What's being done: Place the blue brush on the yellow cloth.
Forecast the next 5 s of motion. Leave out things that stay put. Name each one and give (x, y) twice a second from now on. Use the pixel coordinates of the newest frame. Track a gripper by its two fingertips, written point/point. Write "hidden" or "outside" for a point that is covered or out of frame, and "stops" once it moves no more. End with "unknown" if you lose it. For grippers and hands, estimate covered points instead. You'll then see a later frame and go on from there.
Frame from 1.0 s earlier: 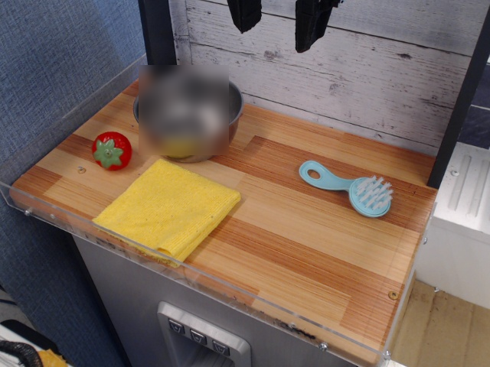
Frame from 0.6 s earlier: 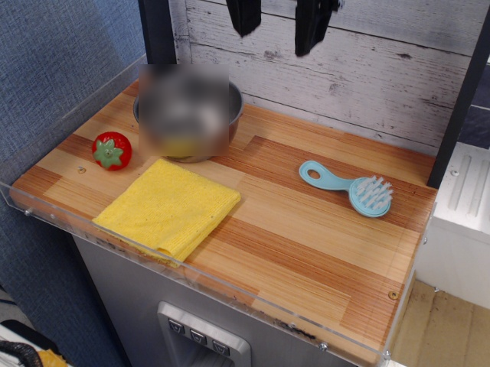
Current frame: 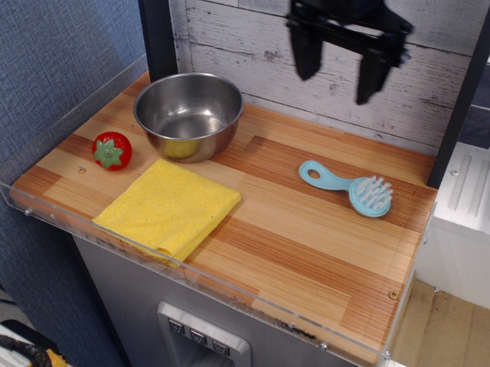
black robot gripper: (306, 77)/(363, 102) (323, 124)/(373, 152) (322, 135)/(367, 161) (307, 124)/(335, 152) (308, 134)/(326, 162) (340, 145)/(359, 176) (344, 145)/(353, 172) (341, 154)/(341, 184) (341, 163)/(337, 192) (338, 173)/(330, 196) (335, 183)/(332, 192)

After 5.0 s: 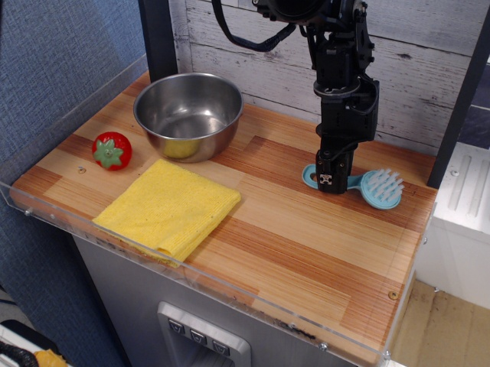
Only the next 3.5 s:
light blue brush: (358, 185) (354, 176) (338, 128) (262, 85) (145, 156) (136, 209) stops
black robot gripper: (335, 183)/(332, 192) (331, 174)/(329, 183) (316, 131)/(320, 139) (243, 92)/(255, 98) (127, 161)/(143, 170) (121, 171)/(128, 175) (119, 161)/(126, 165) (148, 85)/(156, 89)

